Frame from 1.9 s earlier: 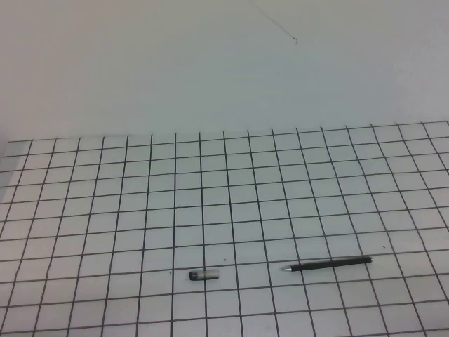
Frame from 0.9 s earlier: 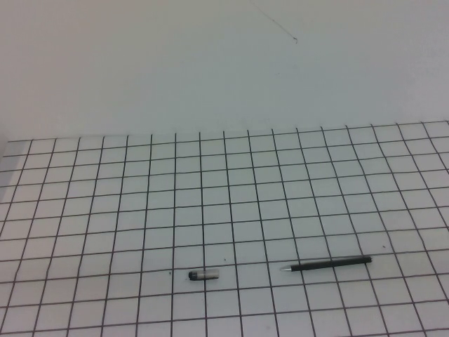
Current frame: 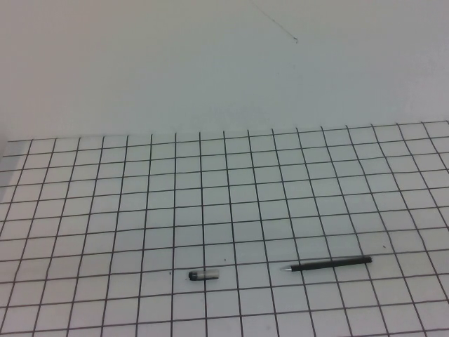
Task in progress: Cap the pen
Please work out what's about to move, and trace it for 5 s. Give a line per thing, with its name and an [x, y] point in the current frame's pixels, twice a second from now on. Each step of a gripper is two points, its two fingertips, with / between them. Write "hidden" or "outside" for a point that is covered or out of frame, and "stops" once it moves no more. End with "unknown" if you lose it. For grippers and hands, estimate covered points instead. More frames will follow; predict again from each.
translucent pen cap: [203, 275] [203, 275] [203, 275] [203, 275] [203, 275] [203, 276] [204, 278] [204, 279] [200, 263] [176, 251] [148, 241]
robot's left gripper: outside [80, 234]/[82, 236] [147, 178]/[158, 199] [200, 232]/[203, 256] [202, 243]/[204, 262] [201, 256]/[201, 259] [211, 230]/[215, 253] [205, 258]/[207, 269] [200, 259]/[200, 260] [172, 191]/[172, 191] [125, 208]/[125, 209]
robot's right gripper: outside outside outside outside outside outside outside outside outside [373, 256]/[376, 235] [339, 245]/[337, 227]

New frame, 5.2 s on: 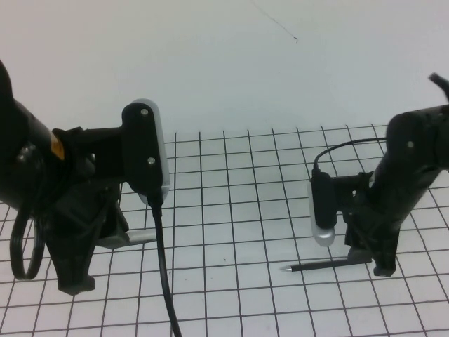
translucent pen cap: [137, 237] [139, 231] [155, 199] [181, 209] [208, 232] [235, 255] hidden hidden [251, 298] [256, 305] [263, 314]
black pen: [326, 264] [326, 264] [326, 262] [328, 267] [330, 274] [332, 281] [326, 306] [317, 336] [314, 336] [311, 336] [307, 336]
robot's left gripper: [121, 213]/[121, 213] [124, 209]/[124, 209] [141, 170]/[141, 174] [185, 85]/[185, 86] [188, 126]/[189, 130] [225, 229]/[225, 230] [226, 234]/[226, 234] [233, 267]/[233, 267] [234, 269]/[234, 269] [237, 280]/[237, 281] [245, 291]/[245, 291]
robot's right gripper: [329, 246]/[328, 230] [333, 254]/[330, 239] [332, 253]/[332, 252] [351, 228]/[351, 228] [347, 261]/[347, 260] [350, 325]/[350, 325] outside outside outside outside outside

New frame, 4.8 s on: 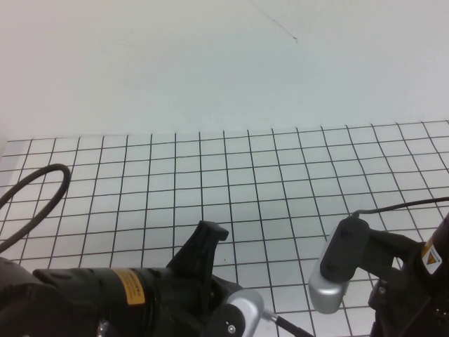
translucent pen cap: [260, 312] [266, 317] [272, 323] [270, 306] [273, 248] [276, 218] [275, 236] [268, 246] [259, 250] [251, 252] [250, 252]
black pen: [309, 336] [303, 336] [298, 336] [309, 333] [306, 287] [298, 261] [291, 273] [281, 280] [273, 283] [266, 285] [265, 286]
robot's left gripper: [241, 285]/[241, 285] [255, 308]/[255, 308] [264, 333]/[263, 336] [273, 281]/[265, 309] [265, 253]/[265, 254] [196, 134]/[196, 134] [7, 57]/[7, 57] outside outside outside outside
robot's right gripper: outside outside outside outside [291, 260]/[291, 260] [280, 268]/[280, 268] [278, 297]/[278, 297] [261, 284]/[273, 282] [272, 280]/[284, 277] [324, 205]/[325, 205] [377, 158]/[378, 158]

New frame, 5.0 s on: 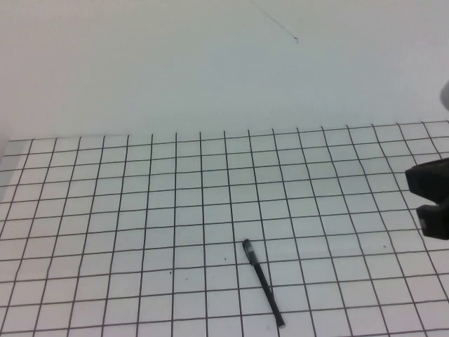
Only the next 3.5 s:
robot's right gripper: [377, 158]/[378, 158] [388, 148]/[388, 148] outside outside outside outside outside outside

